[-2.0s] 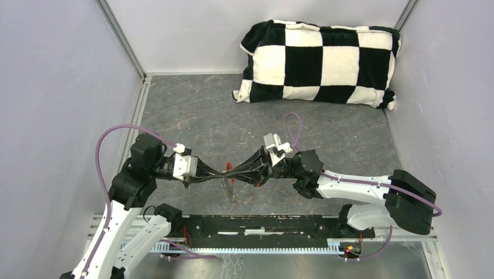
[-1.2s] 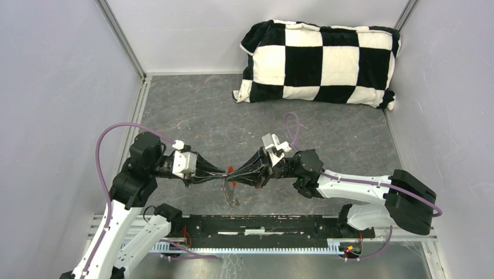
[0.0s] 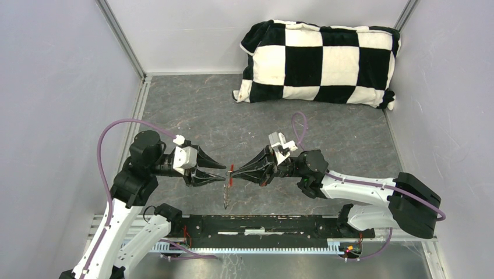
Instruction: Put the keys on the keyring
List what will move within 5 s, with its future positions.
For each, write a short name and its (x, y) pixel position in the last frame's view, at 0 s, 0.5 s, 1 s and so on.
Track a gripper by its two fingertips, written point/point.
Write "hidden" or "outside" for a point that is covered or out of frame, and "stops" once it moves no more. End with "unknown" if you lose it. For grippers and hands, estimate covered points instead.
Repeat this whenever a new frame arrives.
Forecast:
metal keyring holder with red handle: (228, 186) (229, 185) (228, 185) (229, 185) (233, 183) (239, 181) (238, 179) (228, 183) (223, 190) (224, 189) (227, 186)
robot's left gripper: (226, 168)/(226, 178) (227, 173)/(227, 175) (227, 174)/(227, 179) (227, 174)/(227, 178) (227, 176)/(227, 176) (228, 175)/(228, 175) (228, 174)/(228, 174) (226, 177)/(226, 177) (221, 183)/(221, 183) (223, 180)/(223, 180) (224, 179)/(224, 179)
robot's right gripper: (230, 173)/(230, 173) (229, 174)/(229, 174) (228, 174)/(228, 174) (228, 174)/(228, 174) (227, 174)/(227, 174) (227, 173)/(227, 173) (226, 172)/(226, 172) (232, 184)/(230, 166) (251, 162)/(263, 144) (269, 172)/(284, 163) (279, 165)/(282, 164)

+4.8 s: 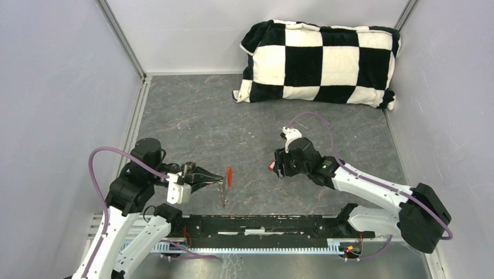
key with red tag: (275, 164) (275, 164) (275, 164) (275, 164) (275, 161) (269, 161) (259, 167) (250, 164) (243, 175) (235, 182) (234, 182)
robot's right gripper: (275, 168)/(286, 165) (277, 161)/(282, 159) (276, 161)/(281, 159) (279, 161)/(279, 160) (276, 158)/(276, 158) (272, 155)/(272, 155) (260, 165)/(260, 165) (251, 162)/(251, 162) (244, 172)/(244, 172) (236, 179)/(236, 179) (234, 181)/(234, 181)

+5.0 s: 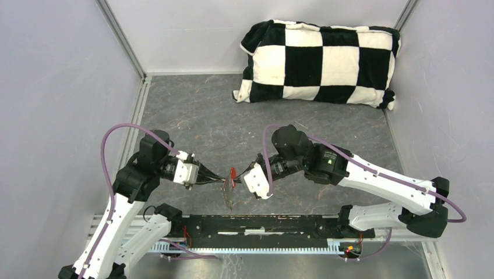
robot's right gripper: (234, 181)/(234, 181) (232, 177)/(232, 177) (231, 179)/(231, 179) (230, 180)/(230, 180) (231, 174)/(231, 174) (231, 174)/(231, 174) (230, 176)/(230, 176) (229, 176)/(229, 176) (227, 176)/(227, 176) (225, 176)/(225, 176) (223, 175)/(223, 175)

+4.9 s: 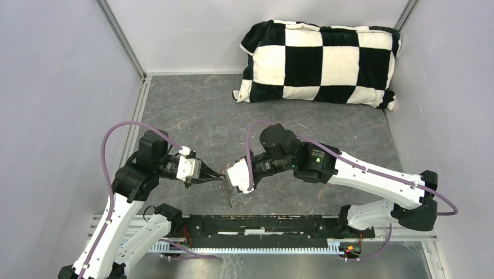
metal keyring holder with red handle: (228, 186) (227, 186) (228, 186) (228, 188) (228, 189) (229, 188) (230, 186) (230, 185) (231, 175) stops
key with red tag: hidden hidden hidden (230, 185) (232, 184) (231, 180) (231, 175) (231, 170) (229, 161) (228, 157) (226, 157)
robot's left gripper: (225, 178)/(225, 178) (225, 179)/(225, 179) (224, 180)/(224, 180) (224, 181)/(224, 181) (224, 182)/(224, 182) (225, 180)/(225, 180) (227, 176)/(227, 176) (226, 175)/(226, 175) (227, 167)/(227, 167) (225, 162)/(225, 162) (225, 162)/(225, 162)
robot's right gripper: (223, 176)/(223, 176) (221, 174)/(221, 174) (217, 173)/(216, 169) (222, 179)/(219, 172) (220, 179)/(217, 170) (223, 174)/(218, 159) (225, 168)/(220, 149) (224, 161)/(219, 141) (231, 152)/(231, 131) (236, 177)/(233, 161) (232, 176)/(230, 161)

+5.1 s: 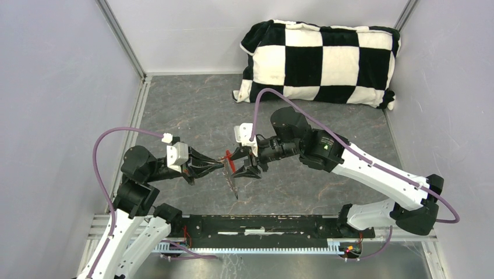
metal keyring holder with red handle: (231, 173) (231, 174) (231, 173) (231, 174) (231, 173) (230, 174) (229, 175) (238, 177) (235, 182) (230, 188) (233, 183)
key with red tag: (226, 157) (225, 155) (223, 153) (224, 153) (224, 153) (225, 155) (227, 158) (233, 164) (231, 169) (227, 175) (227, 170)
robot's left gripper: (225, 163)/(225, 163) (226, 164)/(226, 164) (226, 164)/(226, 164) (226, 164)/(226, 164) (226, 164)/(226, 164) (226, 164)/(226, 164) (223, 161)/(224, 170) (218, 156)/(221, 169) (225, 165)/(224, 176) (226, 173)/(225, 177) (225, 175)/(225, 175)
robot's right gripper: (232, 174)/(230, 159) (228, 170)/(226, 155) (224, 169)/(222, 158) (222, 164)/(222, 163) (222, 159)/(222, 159) (222, 161)/(222, 161) (226, 161)/(226, 161) (232, 169)/(232, 169) (230, 175)/(230, 175) stops

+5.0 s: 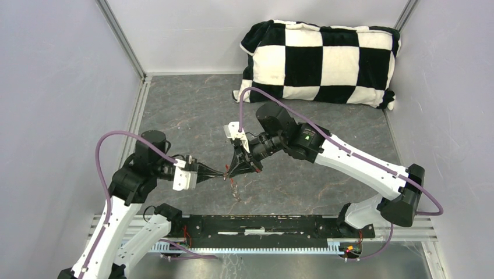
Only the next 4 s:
robot's left gripper: (224, 175)/(224, 175) (222, 175)/(222, 175) (220, 175)/(220, 175) (221, 175)/(221, 175) (221, 172)/(220, 178) (222, 156)/(223, 169) (225, 160)/(226, 170) (226, 164)/(226, 172) (226, 167)/(226, 172)
robot's right gripper: (228, 174)/(228, 174) (225, 174)/(225, 174) (225, 171)/(225, 171) (226, 169)/(226, 169) (228, 160)/(228, 160) (230, 162)/(230, 162) (229, 164)/(229, 164) (226, 167)/(226, 167) (225, 167)/(225, 167)

